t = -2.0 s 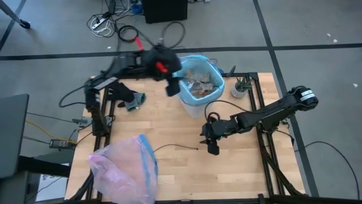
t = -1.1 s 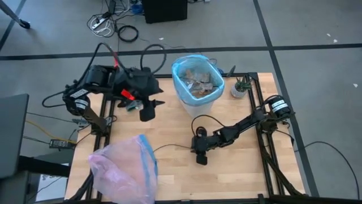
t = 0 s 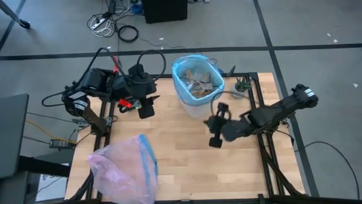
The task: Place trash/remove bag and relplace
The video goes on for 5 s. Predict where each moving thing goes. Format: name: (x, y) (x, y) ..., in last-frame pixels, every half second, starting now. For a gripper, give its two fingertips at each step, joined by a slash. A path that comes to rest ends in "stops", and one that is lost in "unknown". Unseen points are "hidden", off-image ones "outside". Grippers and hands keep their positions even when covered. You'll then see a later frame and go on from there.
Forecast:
black zip tie: (180, 117) (186, 87) (193, 69) (194, 64) (192, 68) (191, 71) (192, 72) (193, 75) (193, 78) stops
robot's left gripper: (156, 85)/(159, 96) (164, 82)/(168, 92) (167, 78)/(172, 88) (168, 66)/(173, 76) (168, 66)/(173, 76) (170, 73)/(175, 83) (180, 69)/(183, 80) (186, 65)/(187, 75) (186, 68)/(186, 68) (183, 69)/(183, 69) (193, 69)/(194, 70)
robot's right gripper: (203, 123)/(203, 123) (205, 78)/(205, 78) (217, 68)/(217, 68) (236, 64)/(236, 64) (216, 73)/(216, 73) (203, 69)/(203, 69) (201, 71)/(201, 71) (198, 72)/(198, 72) (196, 75)/(196, 75) (198, 81)/(199, 77) (212, 66)/(214, 62)

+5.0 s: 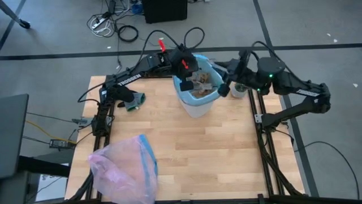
black zip tie: (193, 80) (193, 80) (193, 80) (194, 81) (195, 83) (196, 85) (195, 89) (194, 91) (192, 90) (183, 88) (181, 87)
blue trash bag: (198, 80) (198, 80) (199, 80) (199, 80) (199, 80) (199, 80) (199, 80) (198, 81) (196, 82) (188, 84) (187, 84)
white trash bin: (197, 87) (198, 87) (198, 87) (198, 87) (198, 87) (198, 87) (198, 87) (198, 88) (195, 88) (188, 91) (186, 91)
robot's left gripper: (193, 69)/(194, 70) (196, 75)/(196, 75) (196, 78)/(196, 78) (197, 79)/(197, 79) (198, 81)/(198, 83) (197, 78)/(198, 83) (193, 79)/(193, 84) (185, 64)/(187, 69) (153, 63)/(157, 68) (154, 66)/(158, 71) (158, 67)/(161, 72)
robot's right gripper: (212, 66)/(214, 62) (203, 80)/(204, 74) (204, 75)/(208, 66) (206, 71)/(207, 70) (205, 76)/(205, 76) (202, 84)/(202, 84) (198, 88)/(198, 88) (205, 70)/(205, 70) (219, 76)/(219, 75) (209, 90)/(209, 90) (214, 77)/(215, 73)

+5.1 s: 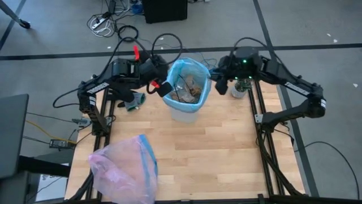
robot's left gripper: (161, 68)/(165, 72) (164, 71)/(167, 76) (164, 71)/(167, 76) (164, 70)/(167, 75) (161, 70)/(165, 75) (162, 90)/(165, 95) (163, 106)/(165, 111) (153, 112)/(156, 117) (156, 90)/(160, 93) (159, 85)/(163, 87) (158, 82)/(162, 83)
robot's right gripper: (209, 78)/(212, 71) (202, 73)/(206, 67) (210, 68)/(210, 67) (210, 71)/(210, 71) (211, 74)/(212, 72) (219, 81)/(221, 77) (215, 92)/(216, 88) (225, 95)/(228, 90) (220, 93)/(221, 92) (221, 80)/(220, 80) (216, 76)/(215, 77)

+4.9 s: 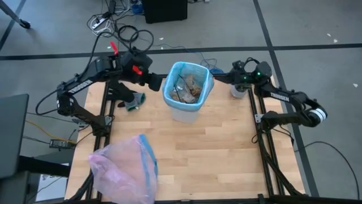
robot's right gripper: (217, 76)/(215, 77) (214, 76)/(213, 77) (213, 74)/(213, 75) (210, 76)/(209, 77) (209, 77)/(209, 77) (220, 75)/(220, 75) (222, 73)/(222, 74) (216, 74)/(215, 76) (215, 74)/(215, 75) (214, 75)/(214, 76) (214, 72)/(214, 72)

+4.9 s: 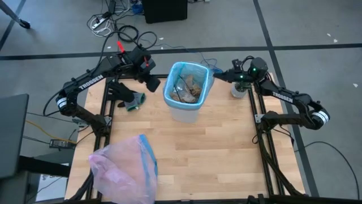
black zip tie: (181, 87) (182, 87) (182, 87) (182, 87) (183, 87) (184, 87) (184, 87) (184, 87) (185, 87) (188, 87) (189, 86)
blue trash bag: (188, 86) (190, 85) (190, 85) (190, 85) (191, 85) (193, 84) (193, 84) (193, 84) (194, 84) (197, 83) (199, 83)
white trash bin: (186, 92) (188, 92) (188, 92) (188, 92) (189, 92) (191, 91) (191, 91) (191, 91) (192, 91) (194, 90) (196, 90)
robot's left gripper: (154, 80)/(157, 83) (151, 79)/(155, 82) (156, 75)/(159, 78) (153, 78)/(156, 81) (154, 77)/(157, 80) (155, 74)/(158, 77) (157, 73)/(160, 76) (158, 78)/(161, 81) (156, 80)/(159, 83) (156, 80)/(158, 82) (171, 89)/(173, 91)
robot's right gripper: (213, 74)/(213, 74) (223, 70)/(223, 70) (218, 76)/(218, 76) (214, 73)/(215, 73) (215, 71)/(215, 71) (224, 61)/(224, 61) (222, 63)/(222, 62) (218, 67)/(220, 65) (216, 68)/(217, 68) (219, 64)/(219, 64) (220, 64)/(220, 64)

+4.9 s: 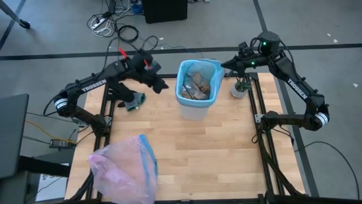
robot's left gripper: (166, 86)/(168, 88) (177, 91)/(178, 92) (178, 88)/(179, 89) (178, 94)/(178, 94) (175, 83)/(175, 83) (172, 70)/(172, 70) (182, 81)/(182, 81) (180, 78)/(180, 78) (182, 80)/(181, 80) stops
robot's right gripper: (221, 63)/(221, 63) (220, 65)/(220, 65) (220, 64)/(220, 64) (220, 67)/(220, 67) (214, 67)/(214, 67) (215, 56)/(215, 56) (216, 53)/(216, 53) (213, 57)/(213, 57) (219, 50)/(219, 50) (227, 42)/(227, 42) (221, 45)/(221, 45)

